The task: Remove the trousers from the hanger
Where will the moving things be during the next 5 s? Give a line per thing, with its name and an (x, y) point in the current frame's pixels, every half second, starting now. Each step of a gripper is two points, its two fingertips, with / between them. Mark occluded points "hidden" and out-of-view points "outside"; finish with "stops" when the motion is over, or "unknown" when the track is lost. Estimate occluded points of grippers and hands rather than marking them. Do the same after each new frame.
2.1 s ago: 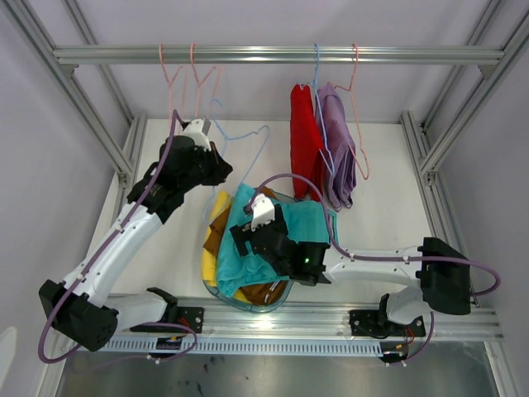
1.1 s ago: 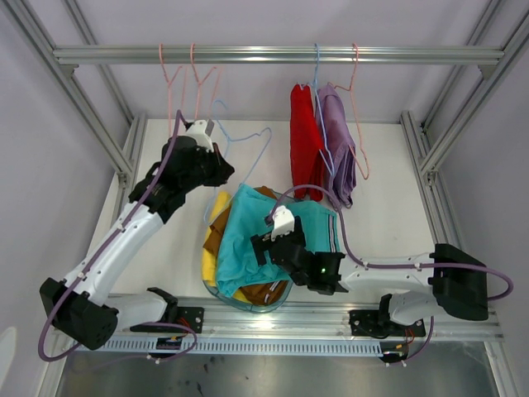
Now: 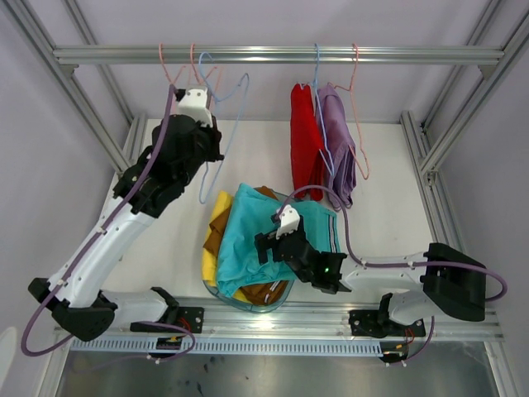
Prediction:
blue wire hanger: (223, 121) (226, 103) (228, 96) (228, 106) (227, 108) (233, 108) stops
robot's left gripper: (220, 133)/(220, 133) (225, 111)/(225, 111) (227, 106)/(227, 106) (230, 118)/(230, 118) (221, 141)/(229, 142) (211, 154)/(222, 155) (208, 155)/(221, 156) (217, 148)/(232, 151) (245, 139)/(263, 145) (281, 121)/(303, 130) (304, 115)/(328, 125)
robot's right gripper: (256, 241)/(282, 229) (251, 238)/(275, 226) (249, 237)/(273, 225) (248, 237)/(272, 225) (248, 237)/(271, 225) (245, 237)/(269, 224) (245, 237)/(268, 225) (245, 237)/(268, 225) (245, 237)/(268, 225) (242, 235)/(265, 223) (241, 235)/(263, 222)

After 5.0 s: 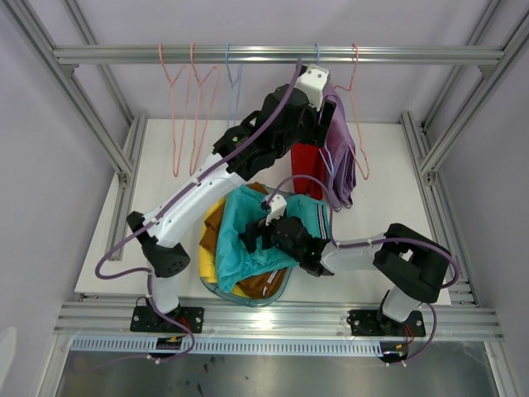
robot's left gripper: (304, 115)/(328, 125) (314, 119)/(334, 126) (317, 122)/(319, 123) (313, 120)/(313, 120) (307, 114)/(307, 114) (305, 111)/(305, 111) (309, 110)/(309, 110) (313, 102)/(313, 102) (320, 93)/(320, 93) (307, 76)/(311, 76) (300, 96)/(313, 97)

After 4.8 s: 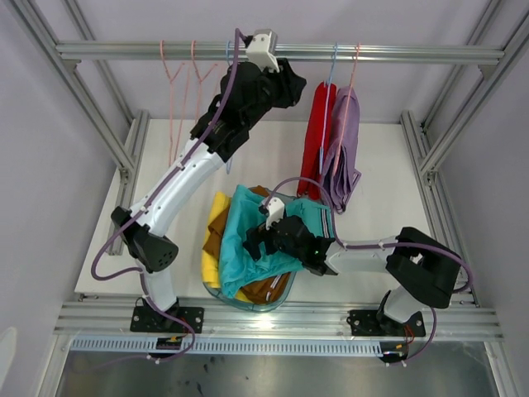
purple trousers: (341, 151) (342, 150) (342, 149) (342, 149) (342, 149) (343, 148) (343, 146) (342, 146) (341, 142) stops
teal trousers: (270, 236) (267, 233) (265, 232) (264, 232) (264, 231) (262, 231) stops
clear blue tub with yellow and brown clothes: (252, 249) (249, 247) (247, 246) (247, 246) (246, 246) (245, 244) stops
robot's left gripper: (295, 80)/(306, 81) (316, 114)/(326, 115) (326, 119)/(331, 119) (316, 132)/(322, 131) (314, 117)/(321, 117) (331, 122)/(337, 121) (345, 122)/(351, 122) (355, 128)/(356, 128) (353, 129)/(353, 129) (349, 129)/(349, 129) (351, 135)/(354, 135)
robot's right gripper: (244, 244)/(265, 228) (241, 242)/(262, 227) (240, 241)/(262, 226) (240, 241)/(262, 226) (238, 241)/(259, 225) stops

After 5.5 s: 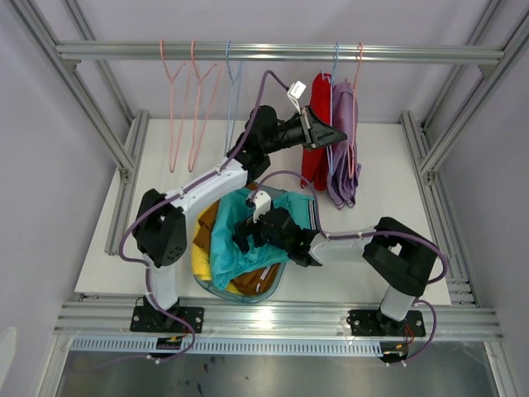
blue wire hanger: (330, 110) (329, 109) (328, 108) (327, 109) (326, 109) (328, 104) (331, 98) (330, 97) (338, 104) (344, 109) (344, 109)
red trousers: (317, 132) (317, 132) (317, 131) (317, 132) (317, 134) (321, 134) (324, 135) (325, 136) (327, 140) stops
purple trousers: (343, 145) (343, 145) (343, 145) (343, 145) (343, 146) (346, 148) (349, 152) (349, 153) (351, 151) stops
robot's left gripper: (346, 136)/(346, 136) (342, 134)/(342, 134) (342, 132)/(342, 132) (336, 130)/(336, 130) (333, 129)/(333, 129) (331, 126)/(331, 126) (328, 108)/(328, 108) (313, 86)/(313, 86) (307, 51)/(310, 52) (304, 92)/(322, 95) (246, 141)/(270, 145)
robot's right gripper: (234, 239)/(254, 223) (234, 239)/(254, 223) (234, 239)/(254, 223) (234, 239)/(254, 223) (233, 239)/(254, 224) (233, 239)/(254, 224) (233, 239)/(254, 224) (233, 239)/(253, 224) (232, 239)/(252, 223) (237, 242)/(259, 226) (262, 227)/(289, 212)

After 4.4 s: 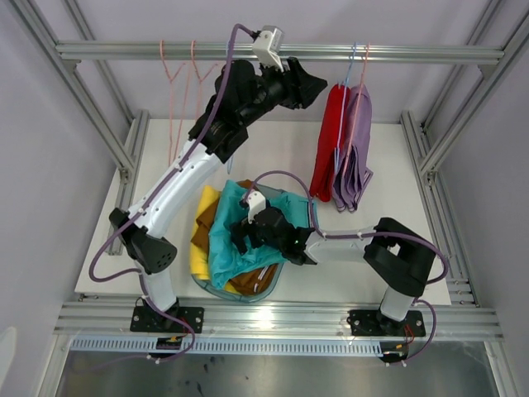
blue wire hanger: (344, 109) (344, 109) (344, 109) (343, 109) (342, 110) (339, 109) (335, 107) (330, 107) (328, 108) (324, 108) (319, 108)
red trousers: (329, 143) (328, 143) (327, 143) (326, 143) (326, 143) (325, 137) (323, 127) (317, 126) (316, 130) (313, 130) (309, 129)
teal trousers: (259, 229) (262, 233) (266, 237) stops
robot's left gripper: (311, 79)/(326, 82) (258, 135)/(280, 139) (240, 170)/(264, 175) (244, 175)/(268, 181) stops
robot's right gripper: (233, 240)/(254, 224) (259, 236)/(285, 221) (267, 177)/(301, 163) (314, 105)/(357, 101) (323, 102)/(360, 100) (313, 116)/(344, 113) (327, 119)/(328, 119) (326, 119)/(326, 119) (326, 117)/(326, 117) (326, 113)/(326, 113) (327, 110)/(327, 110)

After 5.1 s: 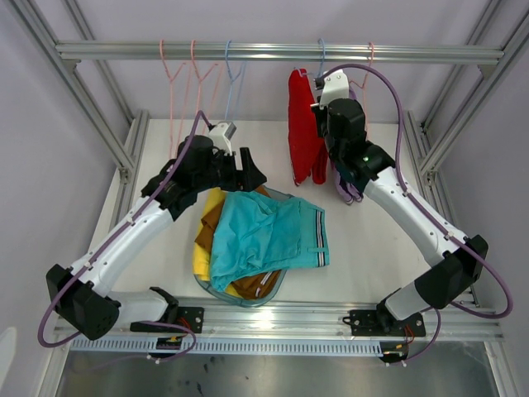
blue wire hanger: (317, 108) (320, 108) (321, 108) (326, 109) (335, 112) (344, 113) (344, 113) (344, 113) (342, 110) (341, 108) (340, 105)
red trousers: (308, 129) (311, 131) (314, 131) (315, 134) (317, 140) (322, 139) (327, 142) (328, 142) (326, 138) (326, 133) (326, 126)
robot's right gripper: (328, 109)/(328, 109) (329, 99)/(329, 99) (329, 96)/(329, 96) (331, 92)/(331, 92) (334, 90)/(334, 90) (374, 42)/(388, 43) (331, 88)/(352, 87) (330, 97)/(352, 95) (335, 109)/(349, 109) (340, 115)/(340, 115) (341, 110)/(341, 110)

